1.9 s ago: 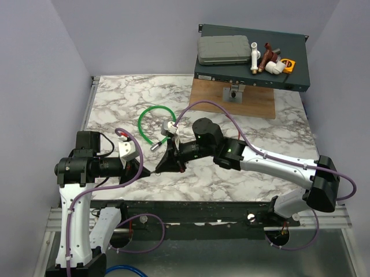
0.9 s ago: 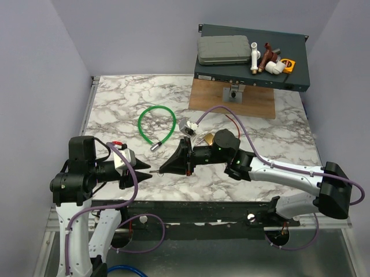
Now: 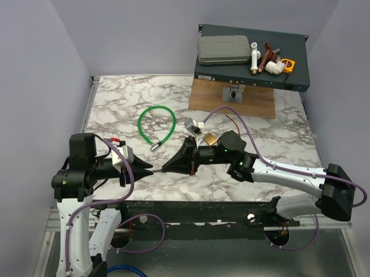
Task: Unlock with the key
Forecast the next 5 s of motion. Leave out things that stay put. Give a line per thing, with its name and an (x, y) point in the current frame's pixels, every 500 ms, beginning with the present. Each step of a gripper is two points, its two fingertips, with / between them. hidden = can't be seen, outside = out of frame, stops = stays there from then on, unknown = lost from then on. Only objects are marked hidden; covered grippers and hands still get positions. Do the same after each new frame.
robot's left gripper: (154, 167)/(155, 171) (155, 173)/(155, 178) (155, 171)/(155, 173) (155, 169)/(156, 171) (155, 169)/(156, 174) (155, 168)/(156, 177) (155, 165)/(156, 167) (154, 159)/(156, 164) (156, 161)/(156, 163) (157, 166)/(157, 166) (156, 170)/(156, 170)
robot's right gripper: (162, 167)/(162, 167) (162, 166)/(162, 166) (162, 166)/(162, 166) (161, 167)/(161, 167) (161, 166)/(161, 166) (161, 167)/(161, 167) (160, 167)/(160, 167) (161, 166)/(161, 166) (159, 167)/(159, 167) (158, 171)/(158, 166) (163, 165)/(163, 157)

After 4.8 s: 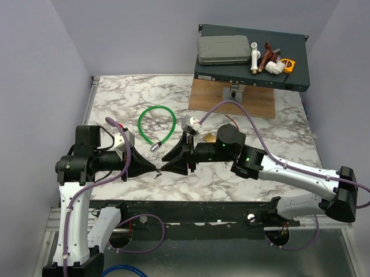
robot's left gripper: (156, 167)/(156, 168) (156, 169)/(156, 169) (157, 166)/(157, 166) (157, 166)/(157, 166) (158, 164)/(158, 167) (158, 159)/(158, 171) (158, 168)/(158, 169) stops
robot's right gripper: (161, 167)/(162, 159) (159, 169)/(159, 162) (158, 171)/(158, 168) (159, 169)/(159, 169) (161, 169)/(161, 169) (162, 172)/(162, 172) (159, 166)/(159, 166) (159, 168)/(159, 168) (158, 172)/(158, 166) (158, 177)/(157, 170) (160, 171)/(160, 171)

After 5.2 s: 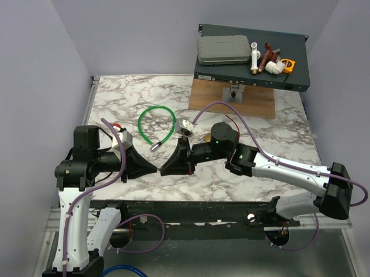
small silver keys on ring: (160, 170) (166, 179) (165, 170) (177, 211) (177, 208) (176, 205) hidden hidden hidden hidden hidden
robot's left gripper: (157, 168)/(157, 168) (157, 159)/(158, 170) (161, 166)/(161, 178) (161, 166)/(162, 176) (155, 157)/(159, 165) (148, 154)/(154, 160) (148, 156)/(153, 162) (147, 156)/(153, 163) (147, 156)/(153, 163) (147, 157)/(153, 163) (154, 160)/(158, 171)
robot's right gripper: (161, 171)/(161, 170) (165, 173)/(164, 173) (164, 164)/(164, 164) (160, 160)/(160, 160) (176, 184)/(178, 176) (176, 204)/(179, 195) (166, 208)/(169, 199) (168, 200)/(170, 195) (169, 198)/(169, 198) (170, 189)/(170, 189) (167, 167)/(167, 167)

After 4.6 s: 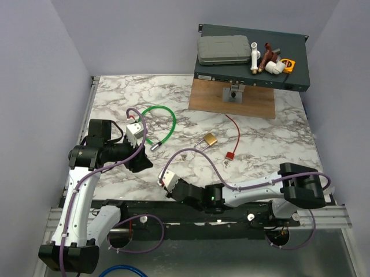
small silver keys on ring: hidden hidden hidden hidden (177, 184) (176, 180) (163, 170) (158, 168) (162, 169) stops
robot's left gripper: (148, 157)/(153, 164) (155, 162)/(158, 172) (149, 158)/(154, 165) (147, 157)/(153, 166) (147, 158)/(153, 166) (149, 158)/(154, 166) (160, 158)/(163, 175) (163, 164)/(163, 171) (163, 170)/(163, 170) (164, 167)/(164, 180) (165, 173)/(165, 176)
robot's right gripper: (170, 184)/(170, 184) (166, 165)/(166, 165) (172, 183)/(177, 178) (171, 185)/(175, 182) (177, 182)/(177, 182) (178, 176)/(178, 176) (161, 164)/(161, 164) (154, 164)/(154, 164) (163, 163)/(163, 163) stops

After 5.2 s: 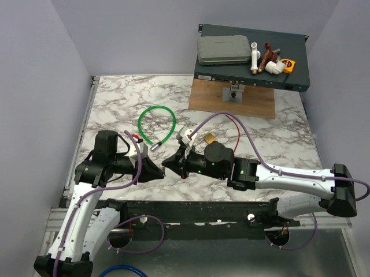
small silver keys on ring: (164, 171) (164, 171) (162, 174) hidden (160, 181) (161, 181) (171, 175) (187, 166) (204, 157) (214, 152) (216, 150)
robot's left gripper: (165, 174)/(165, 176) (163, 172)/(163, 173) (160, 173)/(160, 174) (159, 179)/(159, 179) (158, 180)/(158, 180) (158, 179)/(158, 179) (158, 170)/(159, 177) (156, 153)/(162, 175) (183, 145)/(185, 148) (201, 144)/(201, 144) (201, 147)/(201, 147)
robot's right gripper: (163, 161)/(163, 161) (166, 163)/(166, 163) (164, 167)/(169, 155) (157, 176)/(158, 167) (158, 176)/(158, 176) (160, 178)/(160, 178) (165, 176)/(165, 176) (180, 164)/(180, 164) (212, 153)/(212, 153) (217, 148)/(217, 148) (217, 147)/(217, 147)

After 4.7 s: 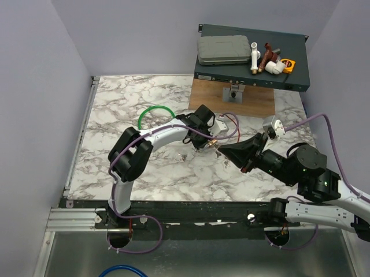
small silver keys on ring: (216, 150) (215, 151) (215, 151) (215, 147) (215, 144) (216, 137) (219, 139) (219, 140) (218, 140) (218, 140) (214, 141)
brass padlock: (206, 143) (205, 145) (204, 149) (204, 158) (203, 168) hidden (201, 170) (201, 170) (201, 170) (201, 170) (198, 173)
robot's left gripper: (202, 147)/(202, 147) (201, 147)/(201, 147) (201, 158)/(201, 158) (208, 168)/(210, 173) (202, 157)/(201, 175) (208, 161)/(202, 178) (211, 165)/(204, 180) (212, 173)/(212, 177) (200, 159)/(201, 166) (206, 174)/(206, 174) (201, 180)/(201, 180)
robot's right gripper: (218, 147)/(218, 147) (217, 147)/(217, 147) (216, 147)/(216, 147) (214, 147)/(214, 147) (218, 145)/(218, 145) (221, 139)/(221, 139) (221, 137)/(221, 137) (221, 138)/(221, 138) (221, 138)/(221, 138) (221, 138)/(221, 138) (218, 137)/(218, 137)

